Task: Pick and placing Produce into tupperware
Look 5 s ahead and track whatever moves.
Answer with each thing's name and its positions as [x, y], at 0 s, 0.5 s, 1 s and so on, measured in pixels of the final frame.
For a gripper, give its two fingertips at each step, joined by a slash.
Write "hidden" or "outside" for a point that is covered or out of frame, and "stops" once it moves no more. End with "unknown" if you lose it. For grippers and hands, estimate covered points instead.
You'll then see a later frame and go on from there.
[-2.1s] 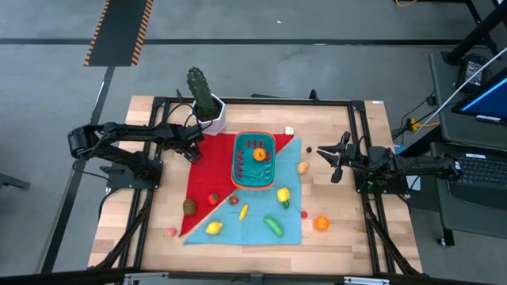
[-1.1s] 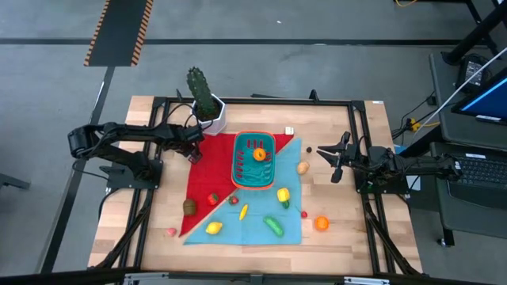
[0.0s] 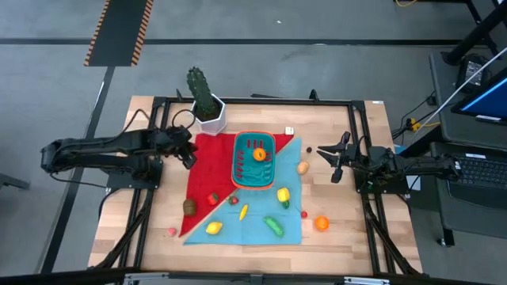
small dark red berry: [196, 151] [203, 151] [206, 155] [214, 157] [222, 156] [231, 154] [240, 152] [244, 150] [245, 150] [246, 150] hidden
robot's left gripper: [195, 146]/[197, 149] [204, 150]/[205, 154] [207, 154]/[207, 158] [214, 157]/[215, 160] [224, 155]/[224, 159] [235, 153]/[235, 156] [244, 149]/[243, 153] [246, 150]/[246, 153] [246, 146]/[246, 150] [248, 148]/[248, 151] [252, 150]/[252, 154]

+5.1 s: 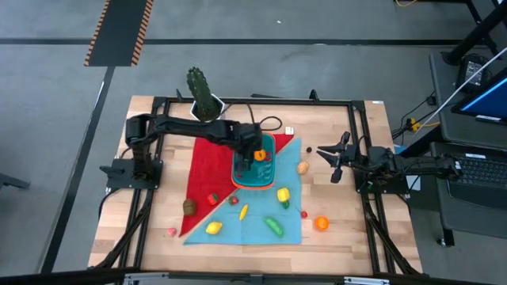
robot's left gripper: [251, 150]/[251, 153] [249, 151]/[249, 154] [249, 147]/[249, 154] [251, 144]/[251, 152] [243, 144]/[243, 152] [225, 159]/[226, 167] [220, 181]/[219, 189] [218, 189]/[217, 196] [224, 182]/[224, 190] [231, 194]/[230, 205] [233, 198]/[233, 208]

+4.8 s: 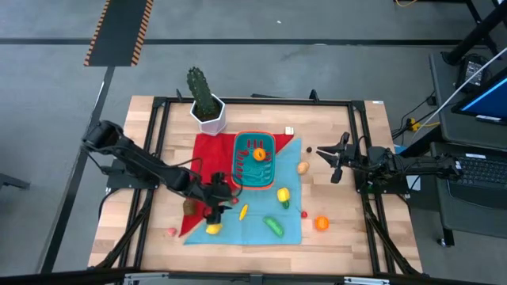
red toy strawberry: [233, 200] [233, 200] [233, 200] [233, 200] [233, 200] [233, 200] [233, 200] [233, 199] [233, 199] [232, 196] [221, 185]
robot's left gripper: [233, 198]/[232, 208] [233, 196]/[233, 206] [228, 195]/[228, 205] [228, 195]/[228, 205] [228, 196]/[228, 205] [228, 197]/[228, 204] [229, 199]/[229, 203] [228, 201]/[228, 201] [229, 200]/[229, 200] [229, 200]/[229, 200] [218, 185]/[218, 185]

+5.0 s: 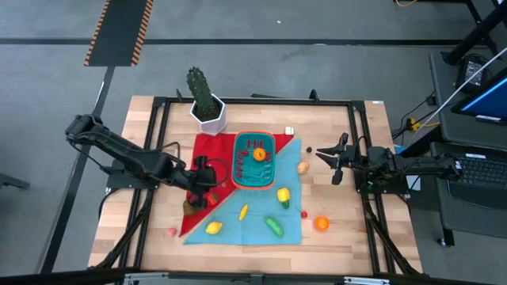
red toy strawberry: [220, 184] [220, 184] [222, 183] [223, 170] [226, 164] [240, 161] [248, 157] stops
robot's left gripper: [218, 185]/[218, 185] [217, 186]/[217, 186] [220, 185]/[220, 185] [222, 172]/[222, 172] [224, 166]/[224, 166] [239, 164]/[239, 164] [247, 157]/[247, 157] stops

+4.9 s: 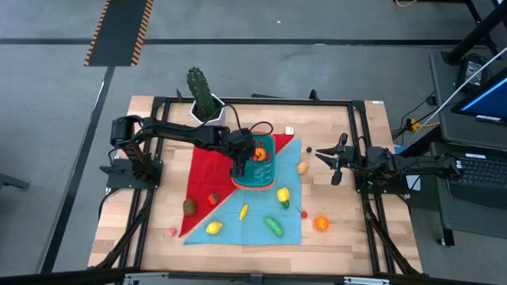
robot's left gripper: [249, 159]/[249, 159] [250, 156]/[250, 159] [238, 161]/[237, 163] [228, 171]/[229, 171] [223, 178]/[223, 180] [217, 172]/[219, 183] [211, 178]/[214, 189] [207, 191]/[212, 200] [209, 204]/[214, 214] [200, 205]/[208, 214] [205, 198]/[212, 208]

